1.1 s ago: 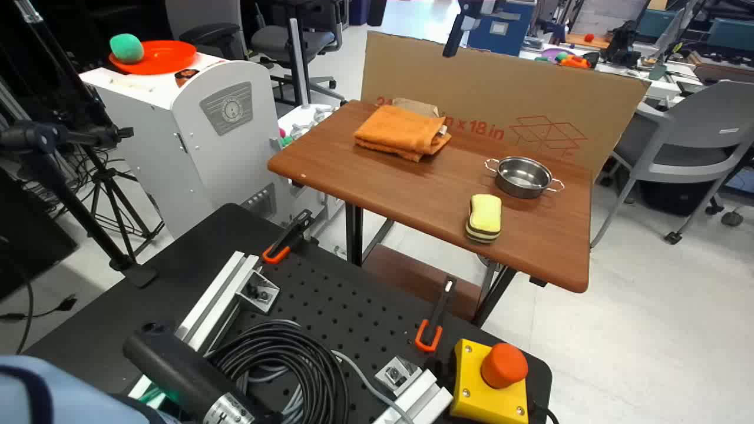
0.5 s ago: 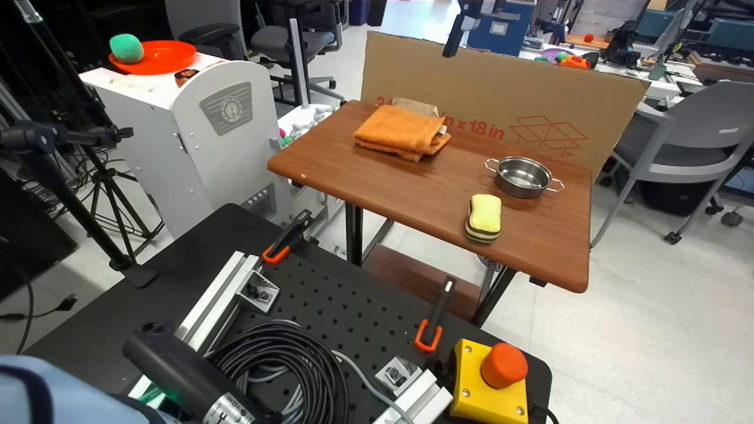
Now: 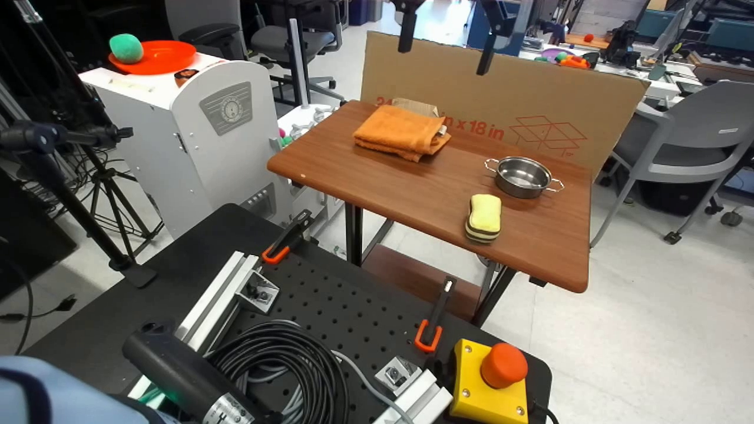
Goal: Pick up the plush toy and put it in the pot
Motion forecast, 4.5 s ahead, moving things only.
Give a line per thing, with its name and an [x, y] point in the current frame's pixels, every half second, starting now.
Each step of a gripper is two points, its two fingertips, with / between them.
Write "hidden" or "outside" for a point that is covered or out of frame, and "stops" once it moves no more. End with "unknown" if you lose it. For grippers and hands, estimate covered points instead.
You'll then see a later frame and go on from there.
yellow plush sandwich toy: [484, 218] [484, 218] [485, 218] [487, 219] [488, 219] [507, 187] [529, 149] [527, 157] [525, 165] [524, 170]
robot gripper: [404, 51]/[481, 74] [461, 116]/[536, 136] [477, 159]/[544, 175] [473, 190]/[527, 203] [470, 221]/[510, 231] [492, 191]/[522, 198] [519, 147]/[541, 152] [514, 158]/[541, 164] [508, 169]/[542, 176] [505, 174]/[542, 183]

